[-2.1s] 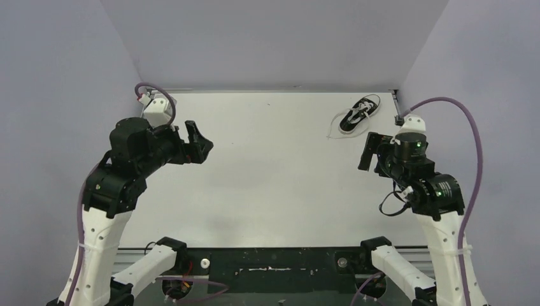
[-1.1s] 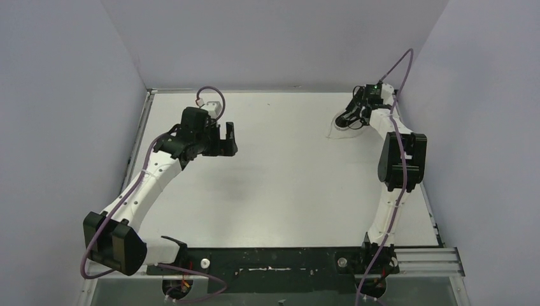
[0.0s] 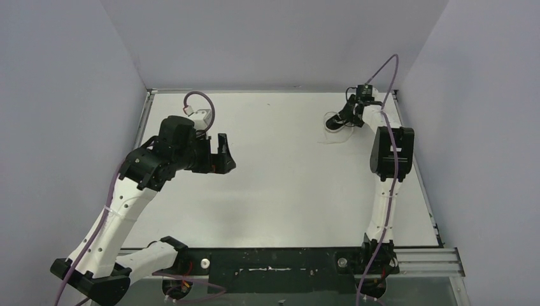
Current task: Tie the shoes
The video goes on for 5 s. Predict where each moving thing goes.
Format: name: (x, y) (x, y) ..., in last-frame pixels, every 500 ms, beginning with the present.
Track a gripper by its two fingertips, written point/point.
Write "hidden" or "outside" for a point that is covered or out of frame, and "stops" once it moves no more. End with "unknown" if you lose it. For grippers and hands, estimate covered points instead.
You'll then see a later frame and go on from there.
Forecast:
black sneaker with white laces: (345, 118) (308, 152) (287, 180) (286, 181) (282, 183) stops
robot's left gripper: (209, 162)/(235, 164) (210, 182)/(234, 184) (236, 180)/(257, 179) (262, 184)/(277, 178) (267, 193)/(279, 191) (274, 190)/(277, 189) (276, 193)/(278, 192) (276, 192)/(276, 192) (275, 188)/(275, 188) stops
robot's right gripper: (341, 120)/(351, 125) (292, 168)/(303, 167) (306, 176)/(327, 177) (297, 193)/(305, 195) (298, 194)/(312, 196) (306, 199)/(320, 198) (306, 204)/(316, 202) (309, 202)/(311, 202) (291, 173)/(292, 174) (272, 148)/(273, 149) (270, 156)/(271, 157)

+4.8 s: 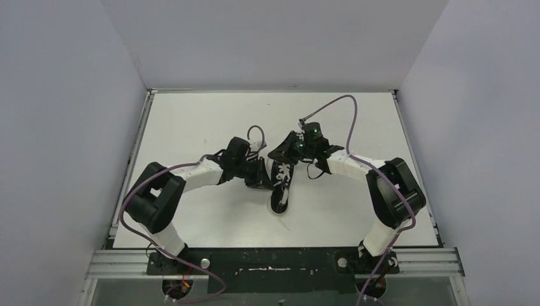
robot's left gripper: (274, 188)/(274, 188) (274, 185)/(275, 185) (277, 180)/(277, 180) (281, 175)/(281, 175) (285, 171)/(285, 171) (288, 172)/(288, 173) (289, 173)/(289, 174) (289, 172)/(289, 173) stops
robot's right gripper: (269, 155)/(270, 156) (269, 155)/(271, 156) (286, 163)/(287, 164) (288, 173)/(289, 174) (284, 163)/(285, 164) (282, 157)/(283, 158) (283, 152)/(283, 154) (280, 150)/(281, 151) stops

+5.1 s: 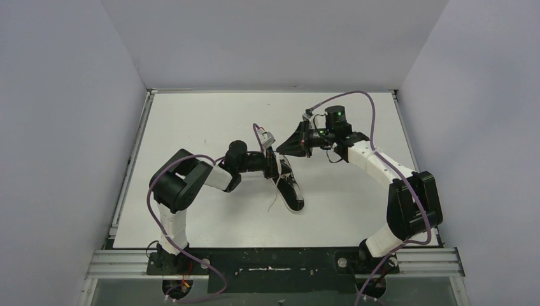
robot's left gripper: (291, 169)/(292, 170) (289, 170)/(289, 170) (286, 171)/(286, 171) (285, 172)/(285, 172) (284, 172)/(284, 172) (279, 172)/(280, 172) (280, 173)/(280, 173) (280, 173)/(280, 173) (283, 167)/(284, 167) stops
robot's right gripper: (276, 150)/(277, 152) (280, 147)/(280, 149) (276, 145)/(277, 146) (264, 159)/(271, 163) (291, 166)/(307, 168) (265, 210)/(280, 201) (267, 201)/(270, 200) (295, 175)/(297, 174) (291, 159)/(292, 158) (284, 155)/(285, 155) (282, 163)/(284, 164)

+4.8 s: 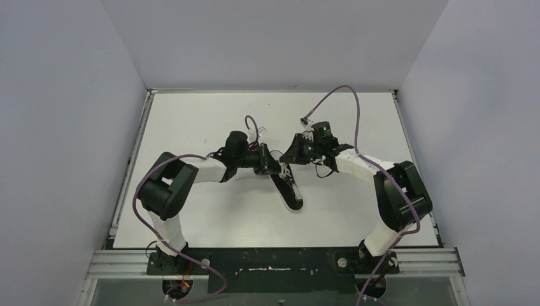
robot's right gripper: (281, 159)/(282, 160) (286, 169)/(287, 170) (284, 173)/(286, 173) (284, 173)/(286, 173) (285, 174)/(287, 174) (293, 176)/(300, 176) (282, 177)/(286, 178) (281, 177)/(286, 177) (283, 175)/(288, 175) stops

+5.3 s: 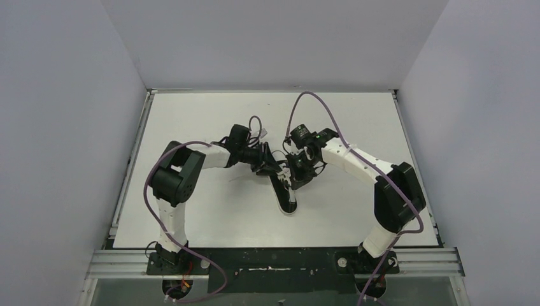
robot's left gripper: (278, 174)/(282, 171) (255, 168)/(269, 172) (267, 174)/(277, 184) (265, 180)/(274, 189) (268, 189)/(269, 189) (243, 184)/(243, 184) (235, 197)/(236, 197) (242, 197)/(243, 197) (247, 207)/(247, 207) (242, 209)/(243, 209) (234, 206)/(244, 205)
robot's right gripper: (293, 188)/(295, 188) (312, 186)/(314, 186) (315, 182)/(317, 182) (317, 180)/(319, 180) (320, 178)/(321, 178) (340, 187)/(342, 188) (356, 201)/(358, 202) (290, 188)/(301, 185) (285, 195)/(291, 190) (303, 186)/(304, 186) (305, 190)/(307, 190)

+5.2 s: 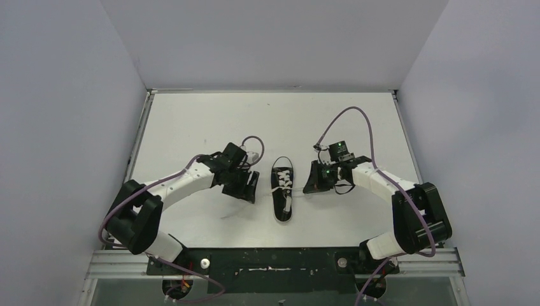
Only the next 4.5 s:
robot's left gripper: (241, 197)/(253, 202) (262, 193)/(267, 198) (266, 193)/(267, 193) (271, 187)/(272, 187) (276, 182)/(276, 182) (276, 188)/(276, 188) (278, 192)/(278, 193) (279, 193)/(279, 193) (280, 188)/(281, 188) (284, 184)/(284, 184)
robot's right gripper: (304, 191)/(305, 191) (304, 194)/(306, 195) (309, 179)/(320, 183) (312, 189)/(314, 190) (305, 156)/(306, 157) (251, 162)/(253, 162) (241, 196)/(242, 196) (248, 181)/(259, 185) (289, 172)/(306, 169) (271, 218)/(273, 198)

